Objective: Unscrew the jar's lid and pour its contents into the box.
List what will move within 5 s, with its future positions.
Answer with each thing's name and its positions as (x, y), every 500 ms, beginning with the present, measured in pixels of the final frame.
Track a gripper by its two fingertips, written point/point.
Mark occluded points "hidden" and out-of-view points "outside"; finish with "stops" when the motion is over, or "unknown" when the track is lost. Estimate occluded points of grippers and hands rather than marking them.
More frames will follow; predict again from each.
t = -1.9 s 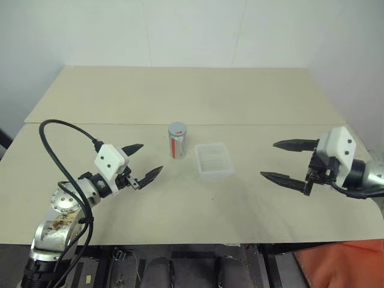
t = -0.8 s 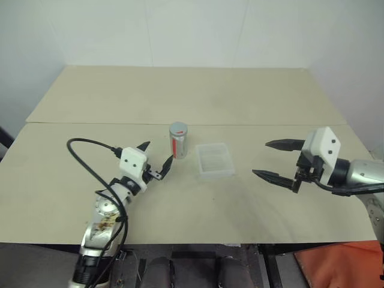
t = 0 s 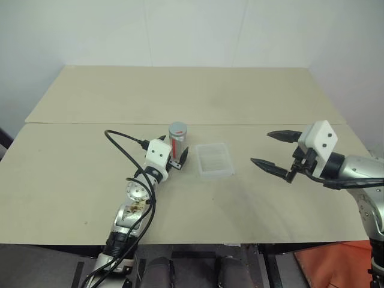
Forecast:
silver jar with red stripe: (178, 143) (178, 143) (179, 143) (180, 144) (189, 147) (194, 149) (194, 152) (194, 155) (197, 161) (199, 164) (199, 164)
gray lid with red arrow: (178, 128) (178, 128) (179, 128) (181, 130) (192, 134) (197, 136) (197, 140) (196, 144) (200, 152) (202, 155) (201, 155)
left gripper: (166, 136)/(188, 146) (170, 133)/(192, 142) (171, 134)/(191, 142) (173, 136)/(189, 141) (183, 137)/(199, 145) (188, 138)/(204, 147) (188, 142)/(204, 153) (188, 147)/(203, 160) (192, 154)/(207, 169) (194, 156)/(211, 171) (194, 156)/(210, 170)
right gripper: (266, 134)/(250, 158) (268, 133)/(251, 156) (267, 131)/(250, 154) (252, 127)/(234, 148) (215, 128)/(195, 147) (207, 124)/(186, 141) (203, 127)/(185, 144) (198, 132)/(185, 149) (196, 140)/(191, 162) (192, 144)/(197, 167) (191, 143)/(197, 167)

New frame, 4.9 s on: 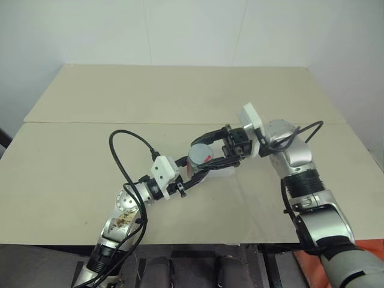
silver jar with red stripe: (198, 164) (203, 164) (196, 152) (188, 139) (188, 138) (189, 136) (189, 137) (192, 144) (200, 158) (207, 172) (207, 170)
gray lid with red arrow: (200, 155) (206, 155) (197, 141) (188, 127) (189, 125) (189, 123) (190, 124) (193, 131) (201, 147) (209, 162) (209, 159)
left gripper: (193, 156)/(209, 170) (198, 156)/(214, 170) (189, 144)/(206, 156) (181, 132)/(198, 142) (181, 130)/(198, 141) (182, 129)/(199, 140) (181, 130)/(199, 141) (185, 136)/(202, 149) (195, 149)/(209, 165) (205, 162)/(217, 181) (203, 160)/(217, 178)
right gripper: (191, 144)/(197, 167) (190, 137)/(198, 169) (199, 119)/(191, 145) (209, 101)/(184, 121) (200, 111)/(175, 130) (198, 111)/(173, 130) (195, 112)/(173, 128) (193, 119)/(179, 136) (195, 135)/(191, 157) (197, 151)/(204, 178) (202, 142)/(208, 174)

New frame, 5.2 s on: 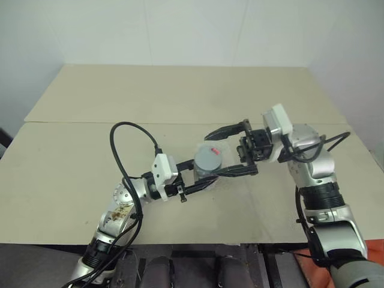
right gripper: (204, 139)/(211, 173) (216, 136)/(220, 172) (218, 135)/(220, 172) (217, 135)/(218, 171) (217, 135)/(216, 169) (217, 137)/(215, 169) (209, 136)/(207, 169) (200, 135)/(199, 170) (217, 138)/(215, 170) (225, 135)/(223, 165) (230, 134)/(227, 166)

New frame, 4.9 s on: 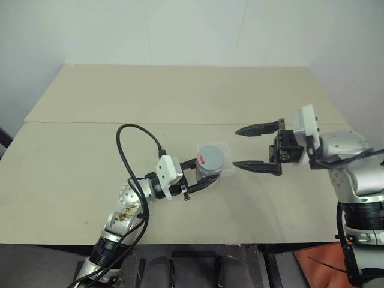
silver jar with red stripe: (208, 168) (209, 168) (209, 168) (208, 168) (208, 168) (208, 169) (208, 168) (209, 170) (201, 163) (189, 147) (183, 140)
gray lid with red arrow: (211, 158) (211, 158) (211, 158) (210, 158) (210, 159) (210, 159) (210, 158) (211, 144) (230, 138) (258, 164) (266, 183)
left gripper: (205, 158)/(220, 175) (205, 158)/(220, 175) (204, 158)/(219, 175) (204, 158)/(219, 175) (204, 159)/(218, 176) (204, 159)/(218, 176) (204, 158)/(219, 175) (205, 160)/(220, 177) (197, 155)/(212, 170) (184, 140)/(200, 152) (177, 133)/(193, 144)
right gripper: (235, 133)/(232, 163) (213, 138)/(210, 173) (205, 139)/(202, 172) (214, 139)/(210, 171) (217, 141)/(214, 174) (210, 142)/(208, 173) (208, 145)/(206, 170) (210, 132)/(207, 155) (231, 129)/(223, 145) (261, 156)/(248, 168) (272, 177)/(256, 189)

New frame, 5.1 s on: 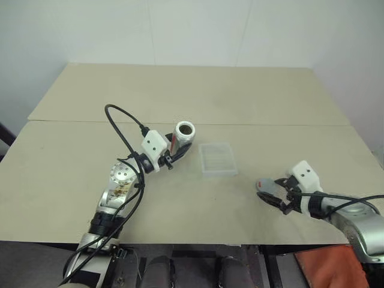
silver jar with red stripe: (182, 139) (194, 124) (211, 122) (219, 130) (217, 113) (183, 123) (169, 136) (165, 145) (164, 147) stops
left gripper: (176, 132)/(191, 143) (191, 114)/(199, 126) (207, 121)/(220, 114) (221, 131)/(230, 128) (216, 114)/(227, 108) (177, 119)/(192, 122) (162, 131)/(178, 135) (158, 140)/(175, 144) (150, 148)/(174, 154) (138, 162)/(160, 177) (132, 172)/(151, 199)
right gripper: (273, 181)/(257, 193) (278, 157)/(257, 172) (278, 161)/(256, 176) (279, 157)/(257, 172) (279, 156)/(257, 171) (272, 157)/(252, 172) (267, 156)/(247, 171) (263, 154)/(244, 170) (261, 152)/(242, 169) (272, 158)/(258, 179) (297, 174)/(290, 200)

